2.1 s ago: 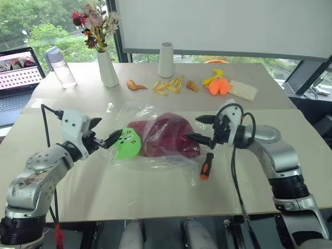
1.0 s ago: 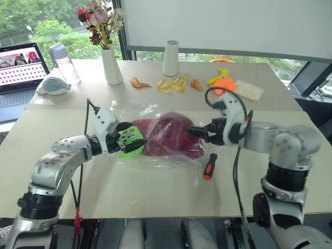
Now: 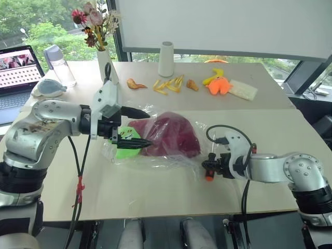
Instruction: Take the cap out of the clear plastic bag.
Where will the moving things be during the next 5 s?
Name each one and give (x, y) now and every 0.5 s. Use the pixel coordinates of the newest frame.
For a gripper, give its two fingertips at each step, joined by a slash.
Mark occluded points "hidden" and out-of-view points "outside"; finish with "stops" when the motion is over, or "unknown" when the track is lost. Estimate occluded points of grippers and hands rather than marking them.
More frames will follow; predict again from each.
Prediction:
red baseball cap: (165, 135) (166, 135) (167, 134) (166, 133) (164, 134) (165, 134) (170, 133) (174, 131) (173, 131) (175, 132) (176, 133)
clear plastic bag: (159, 139) (161, 139) (162, 139) (161, 138) (160, 139) (161, 139) (166, 137) (170, 135) stops
black and orange screwdriver: (211, 158) (229, 139) (262, 100) (262, 104) (263, 113) (265, 116) (272, 120) (275, 121) (272, 120) (274, 121) (276, 121)
green plush toy: (127, 143) (127, 142) (128, 142) (127, 142) (125, 143) (127, 143) (132, 140) (138, 136) (130, 123) (82, 106) (51, 106)
blue and white plush whale: (49, 88) (50, 88) (49, 88) (48, 89) (45, 90) (47, 89) (55, 86) (59, 85) (55, 86) (57, 85) (60, 84)
left gripper: (150, 116)/(154, 143) (152, 118)/(154, 145) (154, 118)/(157, 145) (145, 121)/(153, 148) (142, 119)/(151, 145) (126, 109)/(137, 133) (118, 118)/(133, 136) (132, 130)/(147, 145) (127, 121)/(134, 127) (82, 107)/(85, 109) (49, 106)/(56, 107)
right gripper: (209, 162)/(202, 164) (230, 142)/(225, 145) (264, 105)/(258, 109) (264, 106)/(256, 109) (261, 102)/(244, 105) (227, 85)/(213, 99) (188, 115)/(187, 137) (184, 130)/(184, 153) (187, 126)/(186, 150) (184, 121)/(183, 146) (181, 118)/(180, 143)

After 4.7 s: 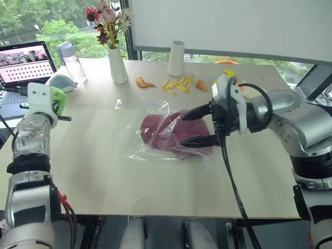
red baseball cap: (176, 133) (176, 133) (175, 133) (174, 132) (172, 130) (170, 130) (167, 129) (160, 135) (153, 128) (168, 116) (182, 110)
clear plastic bag: (171, 135) (171, 135) (170, 135) (169, 134) (166, 133) (164, 132) (162, 131) (158, 138) (151, 131) (168, 118) (182, 111)
black and orange screwdriver: (276, 121) (276, 121) (275, 121) (273, 121) (270, 121) (267, 121) (266, 121) (266, 120) (266, 119) (266, 119) (264, 118)
green plush toy: (54, 102) (50, 109) (46, 117) (46, 117) (41, 120) (38, 122) (36, 123) (35, 123) (36, 122) (35, 123) (32, 124)
blue and white plush whale: (60, 84) (59, 84) (59, 84) (58, 85) (56, 87) (54, 89) (52, 89) (51, 89) (50, 89) (49, 89) (47, 90)
left gripper: (55, 103)/(58, 105) (45, 107)/(54, 107) (34, 112)/(50, 109) (65, 102)/(91, 107) (103, 101)/(122, 115) (134, 100)/(147, 120) (136, 99)/(150, 118) (138, 96)/(152, 115) (140, 96)/(154, 115) (147, 97)/(160, 115) (152, 96)/(164, 114)
right gripper: (181, 119)/(180, 144) (182, 117)/(180, 142) (182, 115)/(179, 141) (183, 124)/(181, 143) (183, 137)/(180, 148) (184, 143)/(178, 150) (187, 130)/(171, 146) (187, 124)/(175, 148) (180, 114)/(170, 135) (198, 106)/(185, 123) (217, 101)/(204, 117)

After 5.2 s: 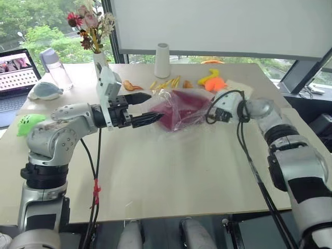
red baseball cap: (183, 109) (186, 111) (189, 111) (177, 109) (165, 111) (154, 126) (155, 123) (169, 113) (170, 113) (176, 114) (178, 113)
clear plastic bag: (183, 111) (186, 113) (189, 113) (178, 111) (167, 113) (157, 126) (159, 120) (172, 110) (172, 111) (178, 110) (180, 110)
black and orange screwdriver: (262, 118) (268, 120) (271, 121) (256, 118) (248, 117) (257, 118) (264, 118) (265, 118) (264, 117) (270, 120) (272, 121)
green plush toy: (31, 125) (37, 122) (40, 120) (28, 128) (21, 132) (26, 127) (29, 123) (30, 123) (31, 125) (40, 120) (42, 120)
blue and white plush whale: (46, 91) (51, 89) (55, 88) (42, 94) (35, 98) (40, 92) (44, 89) (44, 89) (44, 90) (53, 88) (56, 87)
left gripper: (152, 96)/(164, 114) (150, 95)/(163, 113) (148, 94)/(162, 111) (142, 94)/(157, 111) (136, 93)/(151, 110) (135, 94)/(151, 110) (136, 94)/(151, 110) (140, 97)/(154, 113) (145, 108)/(157, 125) (152, 123)/(161, 145) (167, 105)/(173, 127)
right gripper: (220, 99)/(209, 116) (209, 122)/(199, 127) (199, 142)/(193, 132) (190, 124)/(184, 122) (184, 115)/(177, 119) (179, 125)/(172, 128) (182, 119)/(177, 121) (207, 108)/(199, 115) (224, 114)/(209, 129) (198, 138)/(194, 158) (196, 149)/(191, 168)

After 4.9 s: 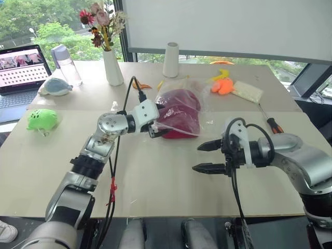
red baseball cap: (178, 114) (180, 113) (180, 109) (184, 110) (184, 110) (185, 116) (189, 137) (207, 127) (219, 106) hidden (193, 29)
clear plastic bag: (180, 110) (182, 108) (183, 104) (187, 105) (185, 104) (186, 103) (182, 119) (181, 113) (187, 103) (191, 105) (159, 138)
left gripper: (165, 106)/(172, 130) (173, 100)/(177, 113) (183, 90)/(183, 93) (187, 92)/(187, 95) (184, 95)/(184, 99) (186, 110)/(186, 113) (188, 115)/(188, 119) (188, 117)/(188, 119) (184, 116)/(184, 119) (174, 122)/(174, 125) (145, 151)/(145, 154)
right gripper: (197, 149)/(192, 168) (195, 150)/(188, 168) (188, 149)/(178, 163) (178, 138)/(176, 132) (186, 128)/(184, 123) (189, 133)/(187, 130) (202, 152)/(200, 149) (225, 140)/(224, 137) (236, 118)/(234, 115) outside (213, 54)/(212, 49)

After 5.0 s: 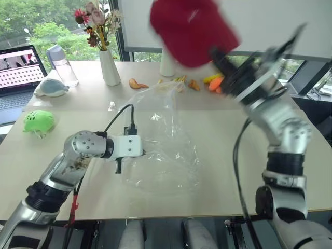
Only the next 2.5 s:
red baseball cap: (193, 29) (174, 101) (169, 114) stops
clear plastic bag: (159, 138) (137, 152) (130, 151) stops
left gripper: (145, 151)/(145, 154) (128, 148)/(129, 151) (124, 145)/(126, 152) (123, 152)/(129, 171) (82, 138)/(100, 146) (54, 131)/(82, 128)
right gripper: (213, 54)/(212, 49) (193, 118)/(192, 115) (199, 125)/(197, 120) (209, 111)/(206, 105) (223, 114)/(210, 112) (233, 125)/(214, 126)

